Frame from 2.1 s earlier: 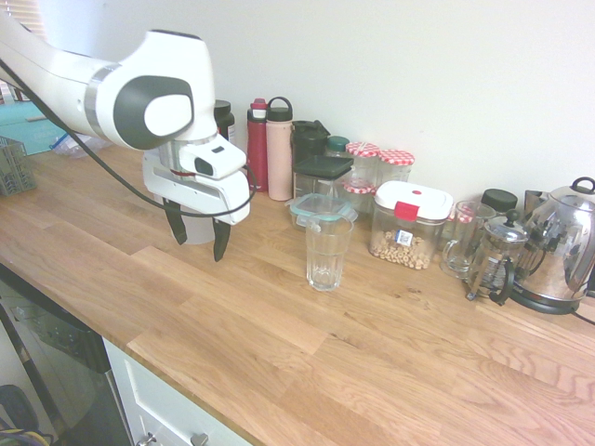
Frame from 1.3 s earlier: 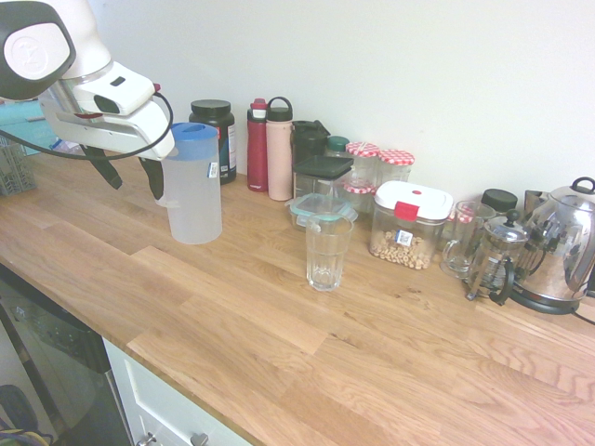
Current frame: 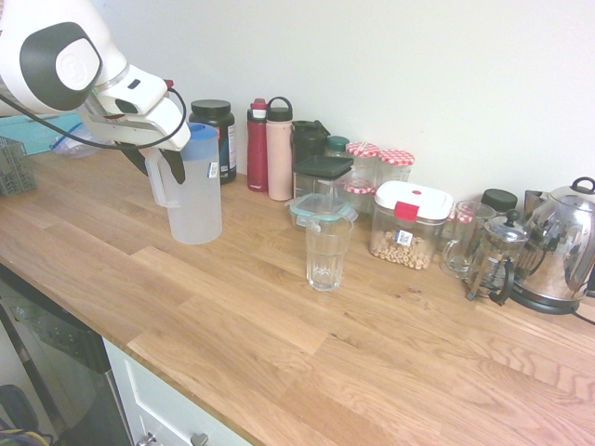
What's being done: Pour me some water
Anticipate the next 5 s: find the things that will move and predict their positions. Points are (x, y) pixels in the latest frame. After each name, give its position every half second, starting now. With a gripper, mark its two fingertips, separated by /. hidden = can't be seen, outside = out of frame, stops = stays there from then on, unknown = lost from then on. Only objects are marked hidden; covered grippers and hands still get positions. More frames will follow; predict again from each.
translucent pitcher with blue lid: (191, 183) (191, 183) (189, 183) (177, 187) (173, 205) (227, 241) (283, 259) (341, 269) (371, 270) (378, 262) (385, 254)
gripper: (181, 176)/(150, 170) (171, 169)/(153, 166) (165, 170)/(160, 169) (160, 165)/(157, 164) (147, 183)/(143, 183) (204, 202)/(199, 202) (309, 247)/(303, 247) (366, 223)/(360, 223) (404, 222)/(399, 223) (402, 198)/(397, 200) (394, 189)/(390, 190)

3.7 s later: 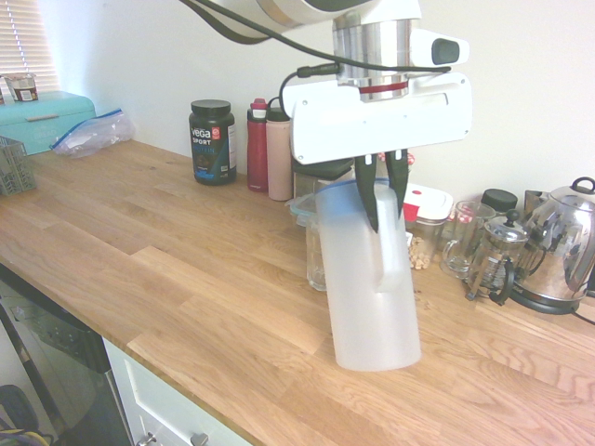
translucent pitcher with blue lid: (367, 274) (374, 266) (381, 258) (388, 251) (387, 253) (380, 250) (363, 234) (353, 228) (323, 210) (256, 172) (194, 160)
gripper: (383, 218)/(378, 219) (407, 209)/(402, 210) (399, 193)/(394, 195) (388, 185)/(384, 187) (385, 188)/(381, 190) (381, 189)/(377, 191) (380, 176)/(375, 177) (383, 192)/(377, 192) (309, 182)/(304, 182) (235, 141)/(231, 142) (167, 142)/(163, 142)

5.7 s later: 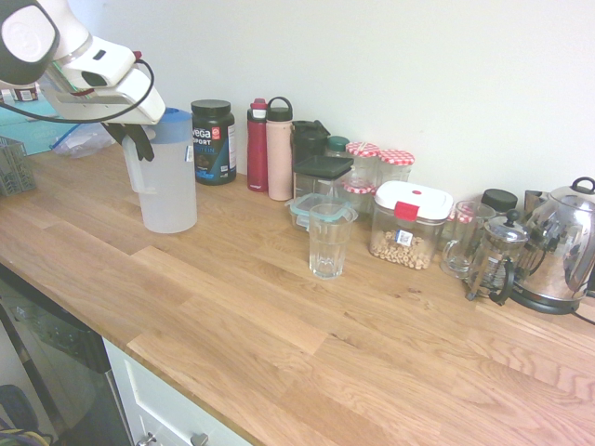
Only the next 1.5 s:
translucent pitcher with blue lid: (165, 170) (174, 178) stops
gripper: (145, 151)/(142, 151) (159, 163)/(156, 163) (162, 163)/(157, 163) (152, 164)/(131, 162)

